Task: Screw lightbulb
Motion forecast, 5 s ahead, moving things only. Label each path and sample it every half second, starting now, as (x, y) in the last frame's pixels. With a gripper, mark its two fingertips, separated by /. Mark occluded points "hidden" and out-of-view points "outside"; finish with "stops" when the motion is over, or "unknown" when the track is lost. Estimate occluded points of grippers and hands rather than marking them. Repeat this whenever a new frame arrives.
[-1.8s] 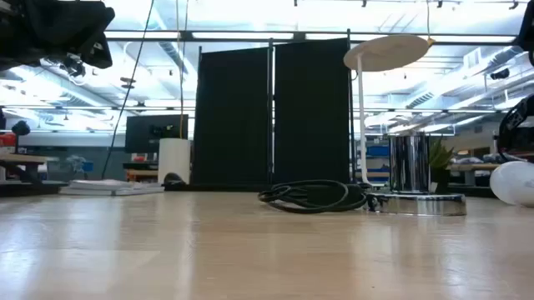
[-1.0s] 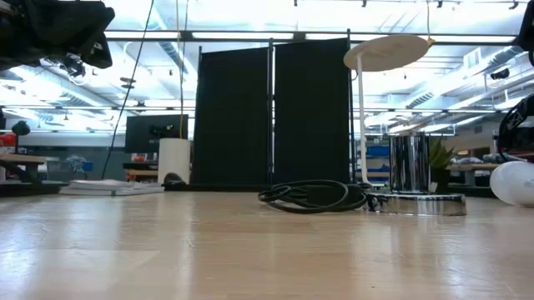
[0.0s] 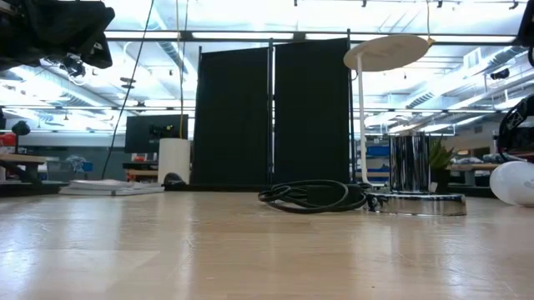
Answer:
white light bulb: (522, 184) (522, 184) (522, 184) (522, 184) (522, 184) (522, 184) (518, 184) (510, 185) (502, 185) (493, 184) (483, 183)
robot's left gripper: (113, 12)/(105, 7) (112, 3)/outside outside (137, 7)/outside (191, 7)/outside (214, 1)/outside (214, 8)/outside (210, 2)/outside (204, 6)/outside (197, 18)/(192, 5) (193, 19)/(188, 4)
robot's right gripper: outside outside outside (474, 4)/(461, 16) (454, 15)/(447, 26) outside outside (521, 164)/outside (520, 203)/outside (478, 203)/(512, 197) (470, 203)/(486, 198)

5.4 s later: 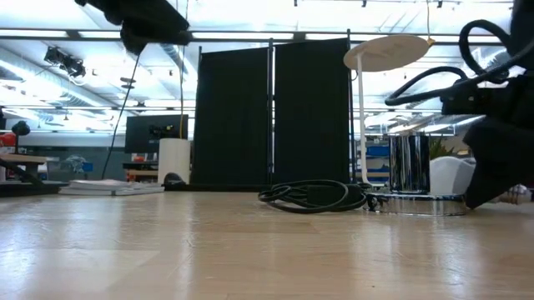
white light bulb: (474, 182) (445, 177) (438, 176) (423, 154) (406, 129) (389, 104) (379, 86) (383, 59) (384, 48) (374, 68) (362, 74)
robot's left gripper: (193, 45)/(194, 30) (207, 20)/outside (172, 35)/(169, 16) (185, 49)/(181, 35) (208, 49)/(207, 33) (213, 45)/(213, 27) (218, 55)/(222, 32) (245, 63)/(251, 39) (291, 50)/(304, 18) (330, 63)/(351, 31) (344, 65)/(365, 32)
robot's right gripper: (466, 203)/(473, 196) (428, 194)/(435, 190) (424, 195)/(428, 188) (412, 186)/(417, 181) (389, 139)/(394, 138) (382, 120)/(388, 120) (374, 108)/(381, 108) (368, 74)/(374, 79) (380, 64)/(383, 74) (360, 97)/(368, 100) (349, 88)/(357, 91)

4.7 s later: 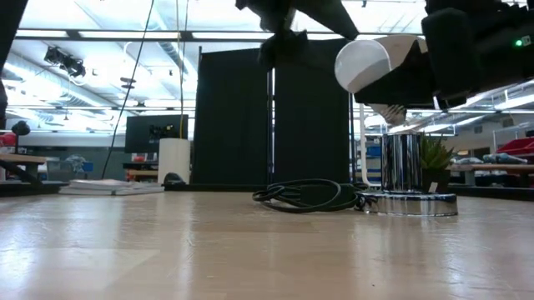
white light bulb: (370, 77) (358, 72) (400, 79) (401, 84) (404, 89) (406, 91) (403, 94) (400, 97) (400, 97) (400, 103) (400, 106)
robot's left gripper: (337, 71)/(359, 38) (347, 68)/(366, 37) (370, 43)/(389, 11) (382, 66)/(401, 37) (389, 71)/(407, 41) (385, 73)/(404, 49) (385, 59)/(403, 35) (380, 38)/(394, 16) (366, 52)/(379, 29) (357, 52)/(368, 25) (362, 25)/outside
robot's right gripper: (355, 97)/(364, 99) (345, 89)/(353, 93) (383, 99)/(389, 106) (380, 107)/(384, 114) (378, 111)/(380, 118) (380, 99)/(379, 112) (377, 90)/(379, 101) (369, 106)/(371, 117) (370, 112)/(372, 121) (374, 108)/(377, 117) (382, 116)/(383, 124)

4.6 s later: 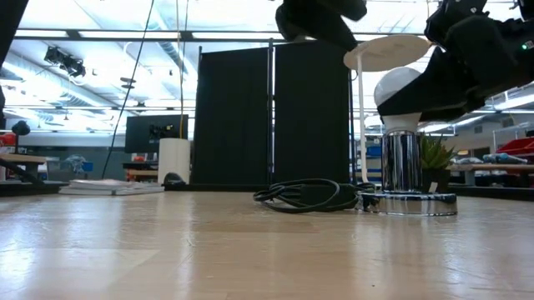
robot's left gripper: (358, 46)/(367, 18) (371, 18)/outside (310, 88)/(320, 70) (291, 122)/(303, 110) (302, 100)/(320, 86) (305, 100)/(322, 82) (299, 115)/(314, 99) (304, 104)/(321, 84) (304, 105)/(322, 84) (310, 96)/(329, 72) (316, 80)/(335, 50)
robot's right gripper: (379, 110)/(381, 118) (382, 117)/(383, 126) (391, 130)/(392, 134) (388, 130)/(387, 135) (398, 136)/(393, 139) (398, 135)/(394, 139) (403, 140)/(398, 142) (398, 135)/(394, 139) (395, 129)/(391, 136) (405, 139)/(402, 144) (417, 141)/(409, 146)

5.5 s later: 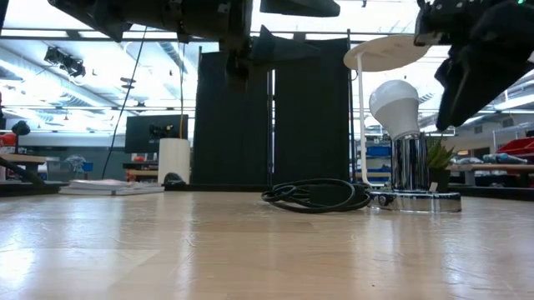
white light bulb: (397, 112) (397, 112) (398, 112) (398, 112) (398, 112) (398, 112) (398, 112) (399, 112) (399, 112) (404, 113) (410, 113)
robot's left gripper: (323, 52)/(342, 12) (316, 65)/(337, 33) (337, 123)/(359, 103) (368, 151)/(395, 148) (382, 152)/(407, 147) (384, 150)/(410, 144) (387, 148)/(413, 144) (396, 163)/(424, 160) (401, 156)/(426, 153) (398, 157)/(418, 155) (396, 158)/(416, 156)
robot's right gripper: (454, 122)/(439, 127) (460, 81)/(424, 85) (446, 65)/(410, 72) (440, 69)/(403, 76) (430, 63)/(397, 71) (422, 70)/(383, 81) (415, 91)/(372, 100) (419, 92)/(374, 101) (419, 95)/(372, 102) (419, 106)/(373, 115) (413, 108)/(382, 114)

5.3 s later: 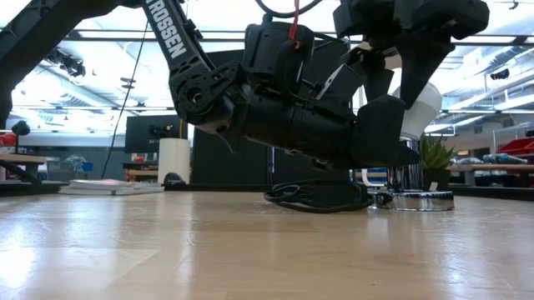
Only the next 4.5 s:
robot's right gripper: (406, 105)/(374, 113) (418, 63)/(382, 78) (440, 98)/(400, 105) (429, 127)/(396, 129) (417, 105)/(387, 110) (428, 110)/(396, 117) (422, 127)/(388, 132) (419, 128)/(391, 133) (402, 128)/(400, 134) (396, 131)/(409, 138)

